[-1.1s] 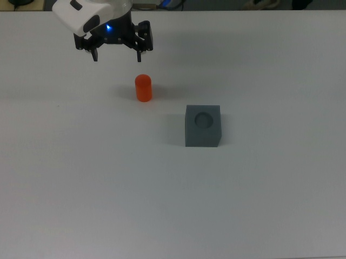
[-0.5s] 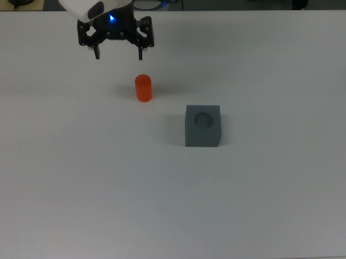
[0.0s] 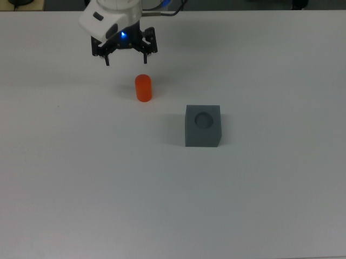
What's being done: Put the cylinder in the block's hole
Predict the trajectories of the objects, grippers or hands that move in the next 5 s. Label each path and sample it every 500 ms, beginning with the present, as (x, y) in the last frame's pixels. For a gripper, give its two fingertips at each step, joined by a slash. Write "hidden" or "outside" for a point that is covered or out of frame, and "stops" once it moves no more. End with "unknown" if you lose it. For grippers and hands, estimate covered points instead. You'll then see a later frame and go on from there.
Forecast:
orange cylinder: (143, 88) (143, 88) (143, 88) (143, 88) (146, 90) (172, 87) (202, 89) (213, 112) (210, 115) (208, 115) (206, 114)
gripper: (109, 62)/(144, 60) (121, 74)/(153, 70) (127, 81)/(157, 76) (134, 83)/(152, 80) (135, 84)/(151, 82) (157, 73)/(176, 69) (196, 80)/(216, 76) (204, 104)/(223, 102) (200, 106)/(219, 105) (199, 107)/(218, 106) (195, 101)/(213, 99)

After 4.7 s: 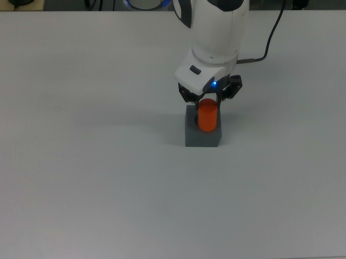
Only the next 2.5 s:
gripper: (198, 106)/(217, 104) (195, 100)/(213, 99) (186, 100)/(215, 98) (167, 91)/(205, 90) (115, 84)/(154, 85) (101, 85)/(139, 86)

